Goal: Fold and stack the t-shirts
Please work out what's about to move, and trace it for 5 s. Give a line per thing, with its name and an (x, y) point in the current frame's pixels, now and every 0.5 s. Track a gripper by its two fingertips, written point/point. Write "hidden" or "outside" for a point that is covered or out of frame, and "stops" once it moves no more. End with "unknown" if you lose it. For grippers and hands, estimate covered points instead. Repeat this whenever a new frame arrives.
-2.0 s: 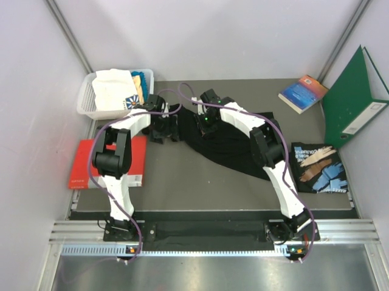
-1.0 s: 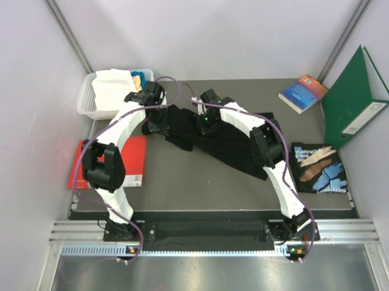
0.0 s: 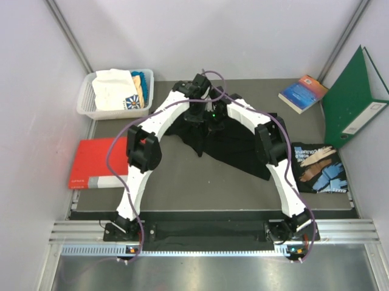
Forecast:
robot's left gripper: (196, 126)/(196, 127) (176, 114)/(192, 112) (195, 119)/(213, 119) (188, 118)/(207, 119) (182, 114)/(202, 115) (200, 127)/(217, 130) (209, 126)/(209, 126) (197, 124)/(197, 124) (174, 159)/(174, 159) (162, 182)/(162, 182) (158, 143)/(180, 144)
robot's right gripper: (209, 137)/(209, 137) (225, 134)/(225, 134) (225, 134)/(225, 134) (225, 135)/(225, 134) (225, 134)/(225, 134) (224, 134)/(224, 135) (224, 135)/(224, 135) (223, 135)/(223, 135) (223, 134)/(224, 134) (224, 134)/(224, 134) (234, 125)/(235, 125)

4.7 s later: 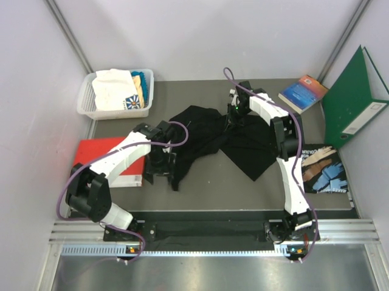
black t-shirt: (228, 139) (227, 139) (227, 138) (226, 137) (223, 135) (216, 132) stops
robot's left gripper: (153, 183)/(169, 184) (175, 122)/(195, 124) (173, 120)/(190, 119) (184, 116)/(184, 116) (176, 114)/(176, 114) (166, 117)/(166, 117) (162, 123)/(174, 118) (148, 107)/(165, 100) (162, 159)/(181, 154) (171, 172)/(191, 172) (181, 177)/(181, 177)
robot's right gripper: (226, 131)/(226, 131) (241, 114)/(248, 115) (271, 119)/(282, 123) (279, 129)/(289, 132) (279, 131)/(279, 131) (266, 110)/(266, 110) (262, 103)/(263, 104) (268, 94)/(278, 97) (272, 147)/(283, 152) (274, 145)/(285, 149) (277, 145)/(277, 145)

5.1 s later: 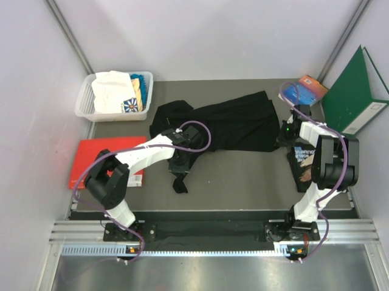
black t-shirt: (216, 129) (212, 135) (211, 139) (210, 141) (210, 141) (210, 141) (210, 141) (210, 141) (210, 141) (211, 143) (211, 145)
robot's left gripper: (180, 176)/(180, 176) (178, 184)/(184, 186) (170, 176)/(192, 182) (162, 134)/(182, 135) (172, 124)/(190, 123) (168, 114)/(187, 113) (151, 118)/(169, 115) (163, 127)/(179, 123) (161, 125)/(177, 121) (161, 122)/(177, 118) (160, 121)/(177, 117)
robot's right gripper: (277, 144)/(277, 144) (280, 141)/(280, 141) (284, 140)/(284, 140) (289, 135)/(289, 135) (288, 130)/(291, 131) (262, 104)/(281, 106) (191, 139)/(191, 139) (179, 158)/(179, 158) (180, 175)/(180, 175) (190, 187)/(190, 187) (203, 195)/(203, 195)

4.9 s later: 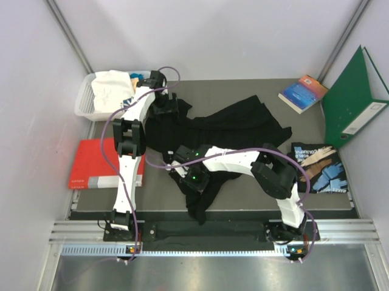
black t-shirt: (211, 144) (210, 146) (210, 146) (210, 146) (210, 146) (210, 146) (210, 146) (211, 145) (213, 137) (214, 125) (216, 129)
robot's left gripper: (161, 121)/(177, 117) (165, 117)/(181, 112) (165, 95)/(182, 89) (175, 109)/(191, 105) (173, 110)/(189, 106) (178, 104)/(184, 102) (182, 104)/(182, 104) (179, 97)/(179, 97) (165, 72)/(165, 72) (152, 49)/(152, 49) (159, 57)/(159, 57)
robot's right gripper: (200, 194)/(200, 194) (207, 179)/(211, 175) (233, 113)/(248, 111) (241, 100)/(255, 101) (258, 107)/(271, 111) (259, 107)/(271, 112) (260, 114)/(262, 115) (256, 114)/(256, 114) (265, 80)/(265, 80) (282, 60)/(282, 60) (280, 78)/(280, 78)

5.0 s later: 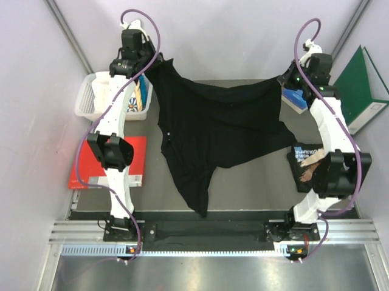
black t-shirt: (216, 130) (217, 129) (218, 127) (219, 121) (221, 114) (211, 125) (208, 150) (211, 155) (211, 156) (211, 167) (211, 171)
robot's left gripper: (160, 58)/(160, 58) (168, 73)/(168, 73) (165, 67)/(165, 67) (147, 41)/(147, 41) (120, 45)/(120, 45) (79, 13)/(79, 13) (168, 77)/(168, 77) (171, 89)/(171, 89) (167, 100)/(167, 100) (162, 144)/(162, 144) (150, 168)/(165, 162)
robot's right gripper: (279, 79)/(279, 79) (268, 76)/(268, 76) (277, 68)/(277, 68) (290, 28)/(290, 28) (330, 58)/(330, 58) (353, 65)/(353, 65) (281, 82)/(281, 82) (272, 88)/(272, 88) (275, 91)/(275, 91) (273, 122)/(273, 122) (275, 143)/(275, 143)

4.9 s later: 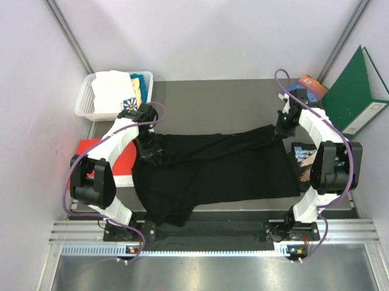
robot's left gripper: (156, 164)/(160, 163) (151, 145)/(170, 137) (169, 149)/(173, 148) (168, 148)/(170, 148) (164, 155)/(180, 151) (173, 156)/(173, 156) (166, 156)/(166, 156) (148, 183)/(166, 175) (164, 152)/(164, 152) (166, 149)/(166, 149) (168, 137)/(168, 137)
robot's right gripper: (275, 138)/(275, 138) (265, 143)/(283, 148) (262, 131)/(280, 135) (260, 130)/(278, 135) (257, 131)/(274, 135) (257, 131)/(274, 135) (257, 131)/(274, 135) (252, 134)/(269, 138) (257, 138)/(257, 138) (259, 137)/(259, 137) (258, 126)/(258, 126)

